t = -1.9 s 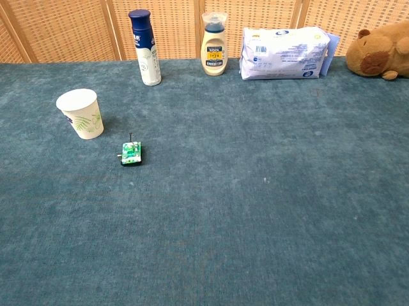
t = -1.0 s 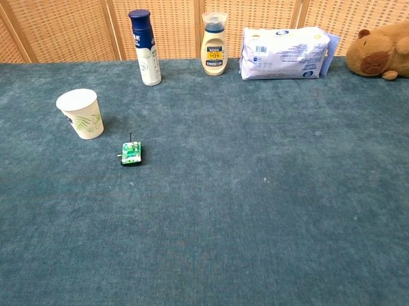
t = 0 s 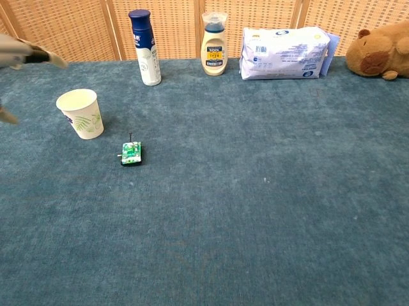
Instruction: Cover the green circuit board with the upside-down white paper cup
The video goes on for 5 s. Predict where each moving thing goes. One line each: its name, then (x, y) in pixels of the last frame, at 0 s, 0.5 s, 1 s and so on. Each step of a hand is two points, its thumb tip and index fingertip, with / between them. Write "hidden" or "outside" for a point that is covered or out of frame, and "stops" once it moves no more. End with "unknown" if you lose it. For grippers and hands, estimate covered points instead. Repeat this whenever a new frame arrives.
white paper cup: (81, 113) (81, 113) (81, 113) (80, 112) (83, 113) (90, 119) (99, 132) (81, 143) stops
five-fingered robot hand: (17, 122)/(66, 66) (62, 122)/(99, 78) (75, 130)/(101, 99) (71, 120)/(97, 102) (75, 118)/(99, 100) (82, 125)/(101, 100) (91, 138)/(104, 108) (62, 126)/(95, 91) (50, 142)/(88, 107) (64, 152)/(102, 119) (77, 157)/(111, 128)

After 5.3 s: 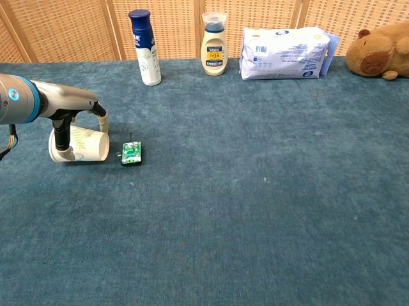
white paper cup: (77, 144) (79, 145) (97, 122) (110, 104) (118, 103) (140, 117) (147, 122) (139, 127) (130, 133) (126, 142) (129, 145)
five-fingered robot hand: (73, 159)/(105, 133) (78, 155)/(105, 133) (97, 128)/(114, 100) (110, 107)/(121, 76) (117, 106)/(126, 74) (141, 121)/(148, 88) (148, 126)/(157, 92) (140, 132)/(153, 97) (126, 137)/(143, 102) (113, 140)/(128, 111) (106, 130)/(119, 108)

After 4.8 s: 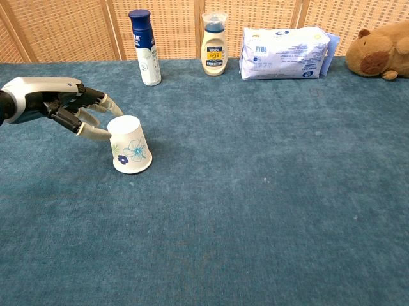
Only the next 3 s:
five-fingered robot hand: (111, 136)/(122, 115) (100, 121)/(114, 98) (35, 110)/(56, 78) outside outside outside outside

